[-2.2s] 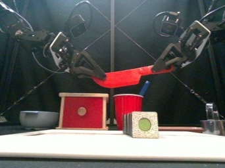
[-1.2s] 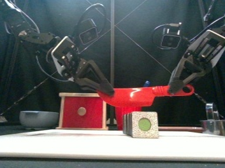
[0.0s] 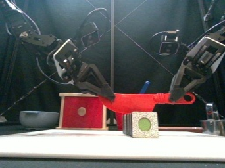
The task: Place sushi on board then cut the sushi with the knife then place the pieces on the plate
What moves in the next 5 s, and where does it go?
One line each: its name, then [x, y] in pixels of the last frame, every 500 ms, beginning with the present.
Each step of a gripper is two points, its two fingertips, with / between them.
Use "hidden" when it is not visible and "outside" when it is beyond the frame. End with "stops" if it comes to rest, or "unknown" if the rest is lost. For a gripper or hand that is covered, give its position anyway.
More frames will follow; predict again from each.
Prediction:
red plastic knife: [143, 102] [143, 104] [142, 117] [142, 122] [142, 117] [144, 106] [146, 94] [147, 100] stops
robot's left gripper: [116, 95]/[117, 92] [116, 98]/[116, 95] [115, 111]/[115, 110] [115, 116]/[115, 115] [115, 114]/[116, 114] [119, 84]/[119, 82] [118, 87]/[117, 84] [118, 95]/[117, 92] [118, 95]/[117, 92] [118, 93]/[118, 90] [119, 91]/[118, 88]
robot's right gripper: [168, 96]/[167, 98] [169, 98]/[168, 100] [169, 111]/[169, 112] [168, 118]/[167, 119] [166, 116]/[165, 117] [164, 91]/[164, 93] [171, 89]/[170, 91] [173, 98]/[172, 100] [172, 98]/[171, 100] [172, 98]/[171, 99] [172, 96]/[171, 98]

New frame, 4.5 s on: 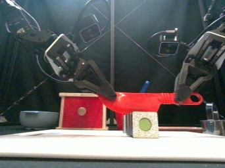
red plastic knife: [147, 102] [147, 101] [147, 102] [147, 103] [147, 106] [146, 117] [146, 122] [146, 122] [147, 111] [148, 101] [149, 99]
robot's left gripper: [118, 93]/[118, 90] [119, 91]/[118, 88] [119, 91]/[118, 88] [119, 91]/[118, 88] [118, 96]/[118, 93] [117, 107]/[116, 106] [115, 115]/[115, 114] [115, 115]/[115, 114] [118, 104]/[117, 102] [119, 83]/[118, 79] [118, 90]/[117, 86]
robot's right gripper: [172, 98]/[171, 99] [172, 96]/[171, 98] [172, 96]/[171, 98] [172, 97]/[171, 98] [173, 100]/[172, 102] [175, 107]/[174, 109] [175, 118]/[174, 120] [175, 118]/[174, 120] [173, 110]/[172, 111] [173, 91]/[172, 94] [175, 92]/[174, 94]

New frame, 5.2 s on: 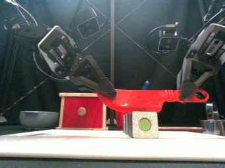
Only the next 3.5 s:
red plastic knife: [149, 100] [149, 100] [150, 105] [151, 115] [151, 120] [152, 114] [146, 88] [152, 83]
robot's left gripper: [118, 91]/[117, 87] [118, 91]/[117, 88] [118, 97]/[117, 94] [117, 111]/[116, 109] [116, 111]/[115, 109] [118, 104]/[116, 101] [119, 81]/[118, 75] [120, 73]/[118, 63]
robot's right gripper: [175, 94]/[174, 96] [176, 95]/[175, 97] [178, 98]/[176, 100] [182, 112]/[181, 114] [184, 112]/[183, 114] [183, 108]/[181, 110] [173, 82]/[172, 85] [179, 77]/[177, 80]

